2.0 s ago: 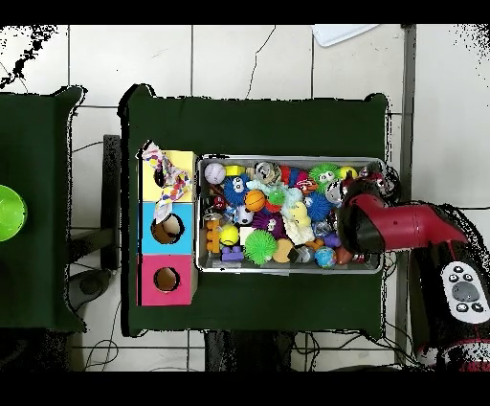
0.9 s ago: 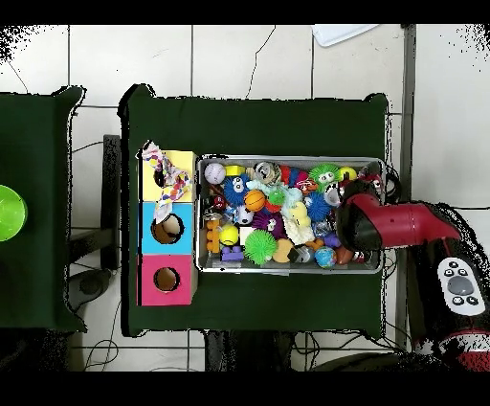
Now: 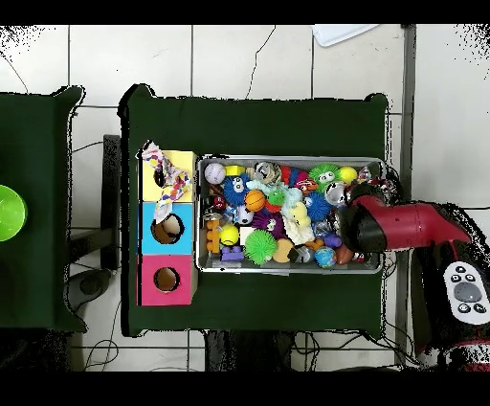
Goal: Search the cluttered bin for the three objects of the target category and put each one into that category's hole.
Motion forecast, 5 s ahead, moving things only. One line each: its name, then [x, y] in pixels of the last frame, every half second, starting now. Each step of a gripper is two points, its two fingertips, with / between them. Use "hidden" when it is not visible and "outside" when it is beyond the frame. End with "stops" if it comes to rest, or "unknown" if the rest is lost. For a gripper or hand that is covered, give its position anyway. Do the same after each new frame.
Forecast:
multicolored polka-dot cloth: [366, 183] [367, 183] [366, 185] [365, 186] [366, 187] [366, 188] [367, 199] [358, 206] [336, 212] [294, 214] [250, 213]
robot gripper: [361, 183]/[369, 182] [363, 185]/[370, 185] [363, 189]/[370, 189] [362, 192]/[369, 192] [362, 192]/[369, 192] [362, 194]/[369, 194] [364, 206]/[371, 206] [354, 213]/[361, 213] [334, 219]/[341, 219] [292, 221]/[299, 221] [247, 220]/[253, 220]

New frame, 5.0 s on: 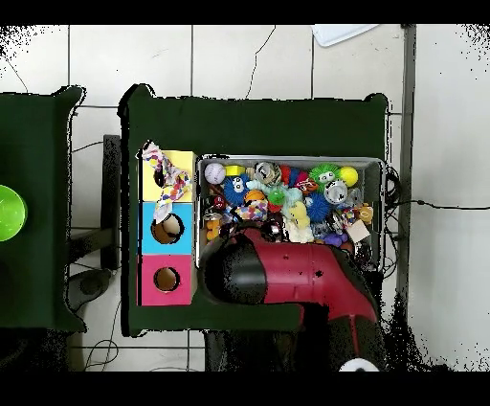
multicolored polka-dot cloth: [250, 213] [217, 214] [185, 218] [169, 216] [157, 210] [149, 200] [145, 193] [146, 192] [151, 192] [156, 192] [164, 191]
robot gripper: [247, 220]/[253, 220] [213, 223]/[220, 223] [178, 227]/[185, 228] [162, 223]/[169, 225] [150, 217]/[157, 219] [141, 207]/[148, 209] [137, 200]/[144, 202] [139, 199]/[146, 201] [144, 199]/[151, 201] [151, 198]/[158, 201] [160, 198]/[167, 200]

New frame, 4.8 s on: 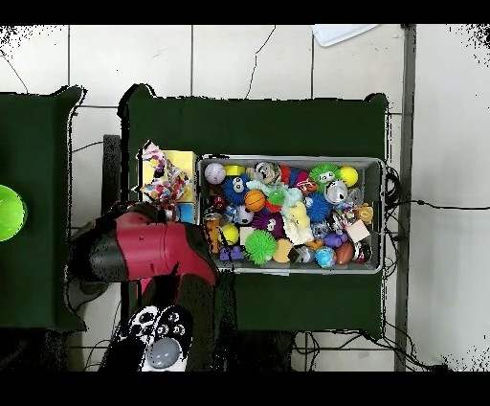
multicolored polka-dot cloth: [160, 192] [170, 190] [170, 189] [161, 187] [151, 178] [150, 171] [154, 167] [159, 163] stops
multicolored polka-dot cloth: [168, 181] [168, 179] [168, 179] [165, 175] [160, 168] [161, 164] [164, 162] [166, 158] stops
robot gripper: [156, 198]/[163, 201] [165, 197]/[172, 199] [165, 196]/[172, 198] [156, 194]/[163, 196] [146, 185]/[153, 187] [146, 177]/[153, 179] [151, 172]/[157, 175] [157, 169]/[164, 171] [159, 168]/[166, 170] stops

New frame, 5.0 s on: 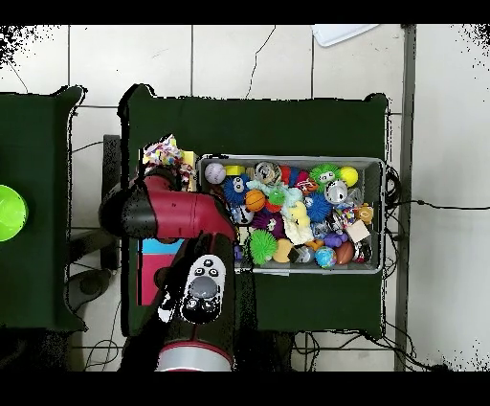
multicolored polka-dot cloth: [162, 161] [162, 161] [162, 162] [160, 164] [160, 169] [162, 172] [164, 175] stops
multicolored polka-dot cloth: [168, 156] [168, 156] [168, 157] [166, 158] [163, 165] [164, 166] stops
robot gripper: [161, 166]/[168, 169] [161, 166]/[168, 169] [161, 167]/[168, 169] [160, 169]/[167, 171] [159, 175]/[166, 177] [161, 175]/[167, 178] [161, 175]/[168, 178] [162, 175]/[169, 178] stops

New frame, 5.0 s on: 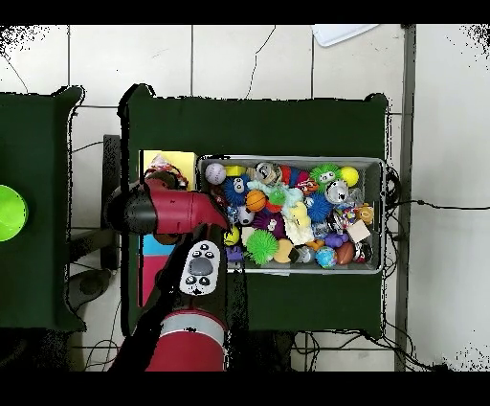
multicolored polka-dot cloth: [165, 177] [165, 179] [165, 183] [165, 188] [165, 193] [165, 198] stops
robot gripper: [161, 175]/[172, 178] [156, 174]/[175, 179] [154, 175]/[178, 180] [153, 177]/[178, 182] [154, 181]/[180, 186] [156, 188]/[182, 193] [163, 198]/[190, 202] [174, 208]/[201, 211] [188, 214]/[215, 217] [217, 216]/[243, 218] [250, 216]/[277, 218]

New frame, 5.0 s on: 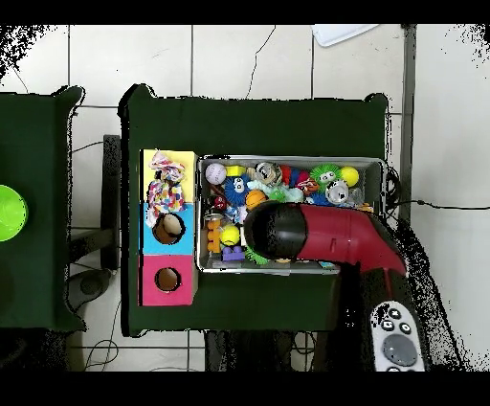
robot gripper: [250, 216]/[277, 218] [284, 219]/[311, 219] [303, 218]/[329, 218] [306, 216]/[333, 216] [314, 211]/[341, 211] [328, 205]/[355, 205] [333, 203]/[359, 203] [328, 202]/[355, 202] [325, 201]/[352, 201] [327, 204]/[354, 204] [338, 209]/[364, 209]

